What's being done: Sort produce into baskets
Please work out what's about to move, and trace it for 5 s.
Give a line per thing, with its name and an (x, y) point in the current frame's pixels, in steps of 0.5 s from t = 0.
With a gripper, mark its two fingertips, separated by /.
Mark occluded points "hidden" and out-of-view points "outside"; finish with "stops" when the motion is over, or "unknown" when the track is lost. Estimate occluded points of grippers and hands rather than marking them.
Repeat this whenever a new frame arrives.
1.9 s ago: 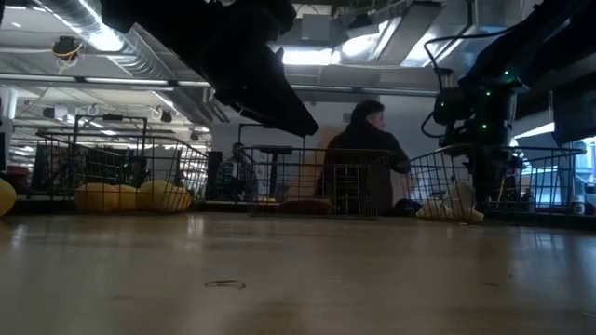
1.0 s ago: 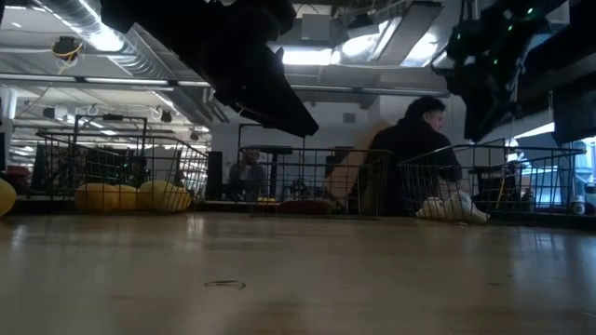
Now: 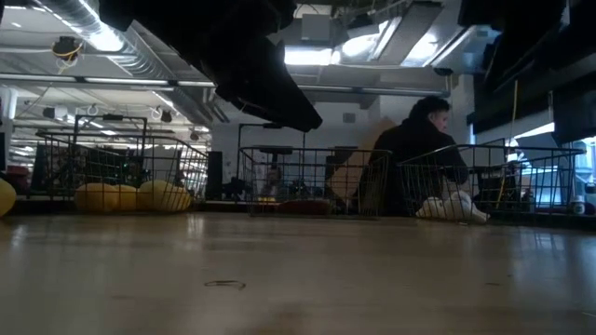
beige garlic bulb: hidden hidden hidden hidden hidden hidden hidden (571, 81) (504, 75) (467, 95) (459, 135)
robot's left gripper: (311, 128)/(319, 125) (311, 128)/(319, 125) (311, 128)/(319, 125) (312, 127)/(320, 123) (313, 126)/(321, 122) (313, 126)/(321, 122) (313, 126)/(321, 122) (314, 125)/(322, 121) (302, 93)/(307, 86) (295, 101)/(303, 95) (295, 101)/(303, 95)
robot's right gripper: (493, 79)/(487, 92) (565, 64)/(546, 83) outside outside outside outside outside outside (507, 83)/(507, 83) (473, 113)/(473, 113) (461, 154)/(461, 154)

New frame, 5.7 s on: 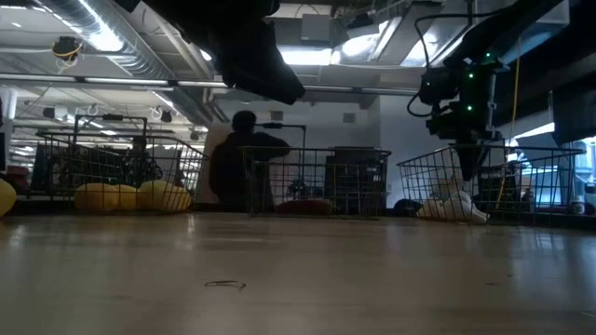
white garlic bulb: hidden hidden hidden hidden hidden hidden hidden hidden (15, 159) (173, 50) (257, 19)
robot's left gripper: (295, 102)/(302, 95) (295, 102)/(302, 95) (296, 101)/(304, 94) (272, 86)/(276, 77) (151, 118)/(136, 110) (10, 163)/outside outside outside outside (198, 65)/(192, 45) (264, 36)/(267, 16)
robot's right gripper: (466, 178)/(469, 178) (459, 170)/(465, 169) (424, 103)/(428, 105) (416, 66)/(414, 71) (422, 33)/(414, 43) (416, 47)/(409, 55) (412, 62)/(405, 70) (412, 62)/(405, 70) (423, 49)/(413, 60) (411, 23)/(396, 37) outside/(344, 1)

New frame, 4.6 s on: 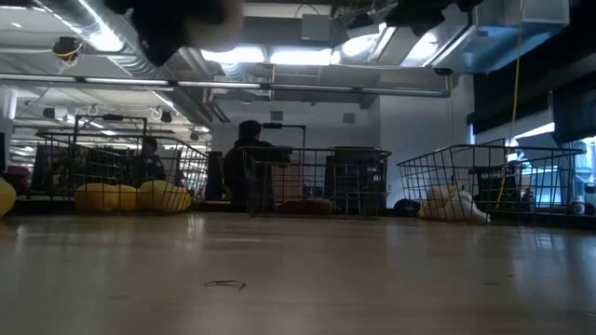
white garlic bulb: (212, 23) (268, 18) (280, 17) (306, 22) (335, 29) (364, 35) (419, 82) (450, 132) (461, 158) (467, 178) (465, 192)
robot's left gripper: (224, 45)/(221, 24) (275, 37)/(279, 18) (291, 35)/(296, 15) (290, 38)/(295, 18) (287, 58)/(295, 26) (284, 63)/(293, 30) stops
robot's right gripper: (403, 9)/(388, 24) outside/(328, 0) outside/(295, 3) outside (307, 17)/(307, 17) (371, 16)/(371, 17) (421, 69)/(422, 70) (444, 120)/(445, 120) (451, 148)/(452, 148) (458, 167)/(458, 167) (455, 183)/(456, 183)

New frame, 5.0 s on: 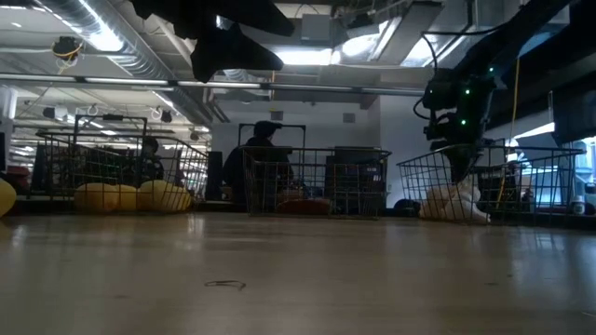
white garlic bulb: (465, 192) (472, 202) (480, 210) (487, 211) (494, 212) stops
robot's left gripper: (284, 65)/(293, 33) (284, 65)/(293, 33) (283, 67)/(291, 37) (247, 116)/(253, 100) (172, 112)/(161, 109) (172, 119)/(163, 116) (124, 131)/(104, 130) (68, 143)/(41, 152) (20, 160)/outside outside outside
robot's right gripper: (455, 183)/(456, 183) (455, 188)/(458, 188) (445, 159)/(450, 159) (429, 92)/(429, 97) (457, 88)/(452, 94) (457, 90)/(451, 95) (454, 88)/(449, 93) (455, 88)/(450, 94) stops

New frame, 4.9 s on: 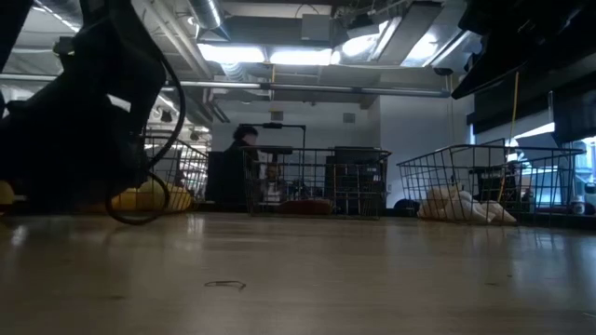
yellow lemon: (1, 197) (12, 199) (22, 200) (33, 202) (29, 201) (43, 202) stops
robot's left gripper: outside (2, 189)/outside (58, 179)/(20, 185) (60, 153)/(32, 153) (100, 122)/(83, 114) (101, 126)/(73, 116) (93, 126)/(49, 105) (92, 134)/(28, 123) (77, 153)/outside (74, 185)/outside (73, 197)/(9, 212)

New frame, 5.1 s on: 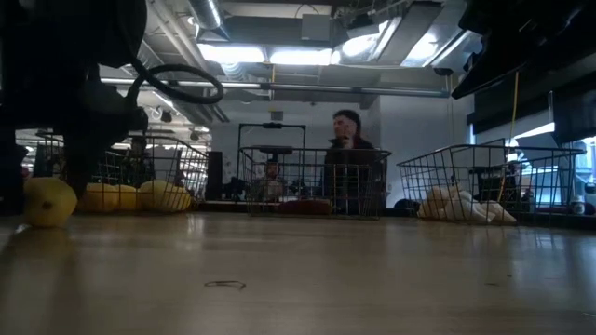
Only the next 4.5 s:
yellow lemon: (44, 202) (47, 199) (68, 173) (116, 108) (140, 68) (143, 78) (140, 100) (136, 125) (130, 155) (126, 179)
robot's left gripper: (71, 199)/(13, 213) (65, 199)/(23, 213) (89, 171)/(64, 183) (129, 98)/(123, 95) (144, 60)/(152, 49) (145, 79)/(161, 74) (136, 92)/(152, 94) (135, 125)/(150, 131) (131, 158)/(144, 166) (127, 171)/(137, 180)

